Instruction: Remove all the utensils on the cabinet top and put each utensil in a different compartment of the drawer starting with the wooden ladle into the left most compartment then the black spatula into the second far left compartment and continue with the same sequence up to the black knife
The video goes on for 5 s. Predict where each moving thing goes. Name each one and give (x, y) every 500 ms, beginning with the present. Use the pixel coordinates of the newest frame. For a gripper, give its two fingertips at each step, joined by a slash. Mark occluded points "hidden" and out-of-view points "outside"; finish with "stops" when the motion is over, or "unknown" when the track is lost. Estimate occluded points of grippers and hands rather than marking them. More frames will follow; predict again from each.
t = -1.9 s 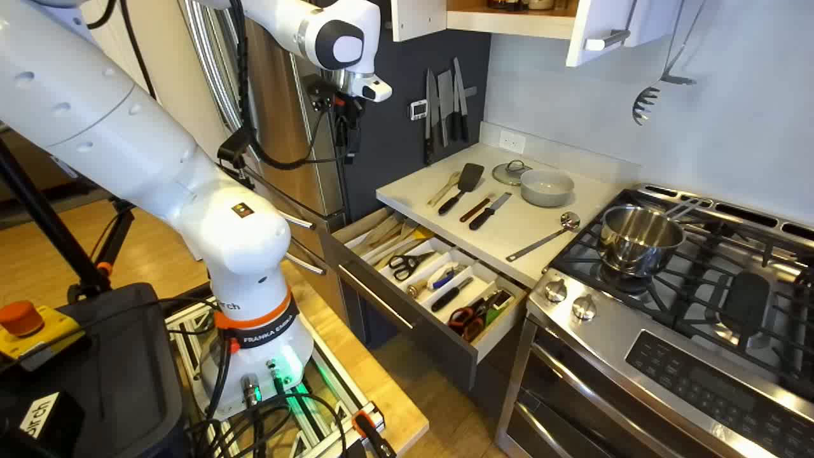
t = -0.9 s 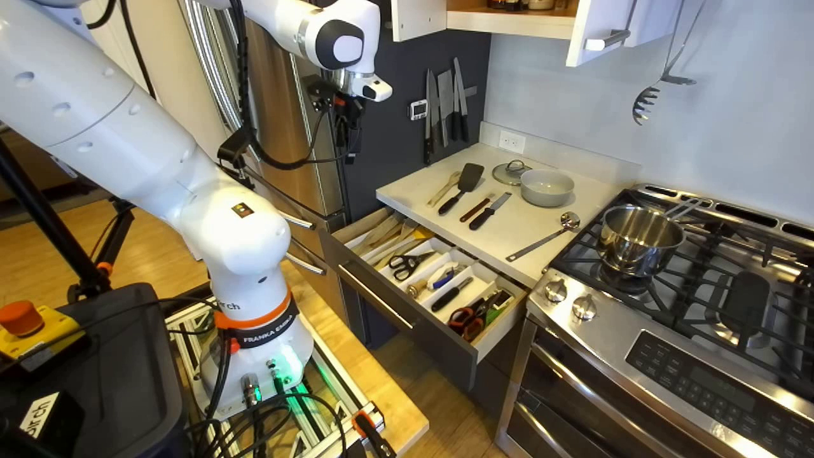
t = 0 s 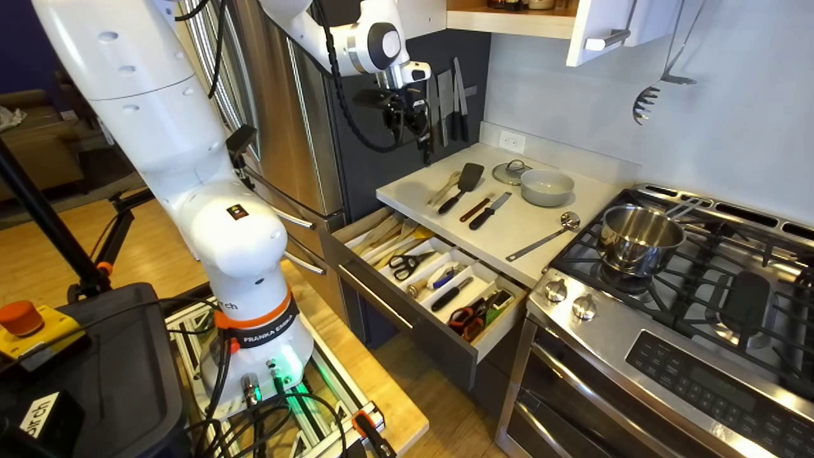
gripper: (422, 149)/(401, 144) (425, 152)/(404, 147) (437, 166)/(413, 158) (437, 177)/(413, 169) (439, 176)/(416, 167) (451, 186)/(429, 177) (453, 190)/(432, 181) (450, 191)/(433, 184) (446, 193)/(437, 189) stops

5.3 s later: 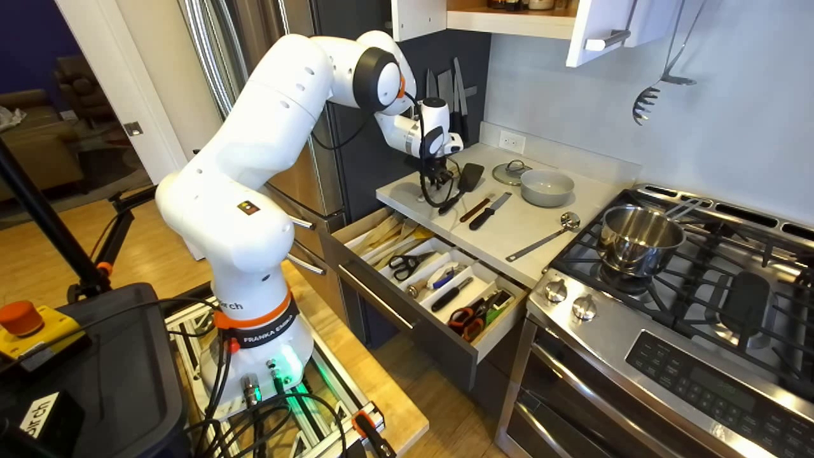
wooden ladle: (438, 186) (418, 176) (400, 168) (387, 177) (379, 184) (373, 191) (375, 201) (377, 209) (381, 217) (385, 235) (388, 244)
gripper: (439, 188)/(434, 186) (429, 172)/(423, 169) (398, 172)/(393, 169) (385, 185)/(380, 181) (377, 191)/(372, 186) (366, 197)/(361, 192) (367, 206)/(362, 200) (373, 215)/(368, 209) (378, 219)/(373, 214) (386, 222)/(378, 214) (399, 216)/(381, 199)

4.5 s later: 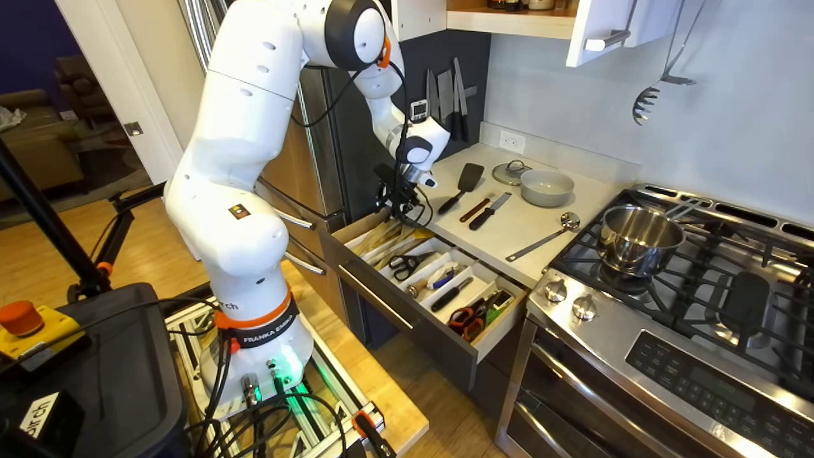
gripper: (387, 222)/(378, 214) (400, 214)/(383, 198) (433, 197)/(413, 184) (458, 197)/(436, 187) (464, 196)/(442, 187) (457, 198)/(445, 193) (452, 196)/(450, 195) (463, 192)/(450, 187) (464, 201)/(447, 194) (453, 202)/(446, 199) (445, 196)/(438, 192)

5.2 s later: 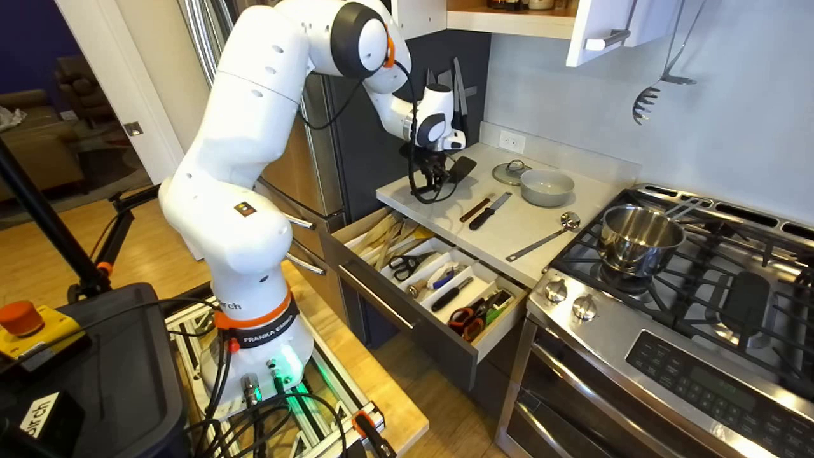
black spatula: (446, 176) (426, 183) (408, 199) (395, 217) (397, 235) (405, 247) (410, 252) (412, 256) stops
gripper: (437, 191)/(431, 187) (412, 194)/(407, 188) (391, 207)/(386, 200) (374, 219)/(369, 212) (378, 240)/(372, 233) (400, 253)/(394, 247) (408, 256)/(402, 250) (415, 255)/(409, 249) (425, 245)/(411, 232) (451, 211)/(432, 197) (470, 206)/(450, 193)

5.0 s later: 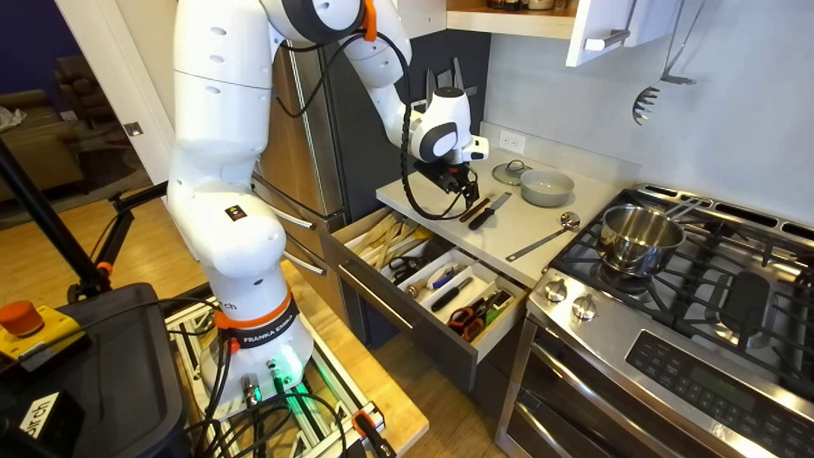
brown-handled knife: (477, 207) (477, 207) (477, 207) (476, 207) (471, 206) (465, 203) (449, 202) (434, 202) (420, 219) (411, 236) (411, 251)
gripper: (470, 206)/(450, 193) (472, 209)/(453, 197) (479, 212)/(459, 201) (478, 213)/(460, 203) (474, 211)/(466, 206) (467, 206)/(462, 204) (453, 198)/(449, 195) (435, 207)/(431, 204) (418, 221)/(414, 217) (409, 236)/(404, 232) (403, 252)/(398, 247)

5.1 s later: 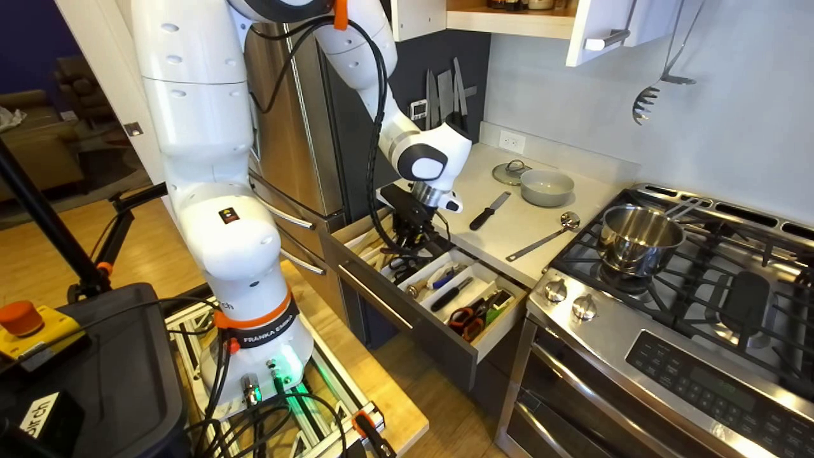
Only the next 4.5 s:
brown-handled knife: (411, 254) (422, 263) (429, 272) (434, 280) stops
gripper: (402, 255)/(398, 250) (422, 267)/(417, 264) (438, 270)/(432, 267) (443, 270)/(433, 263) (452, 249)/(431, 236) (482, 215)/(460, 203) (493, 209)/(470, 198) (486, 213)/(465, 202) (489, 218)/(470, 208) (485, 220)/(477, 216)

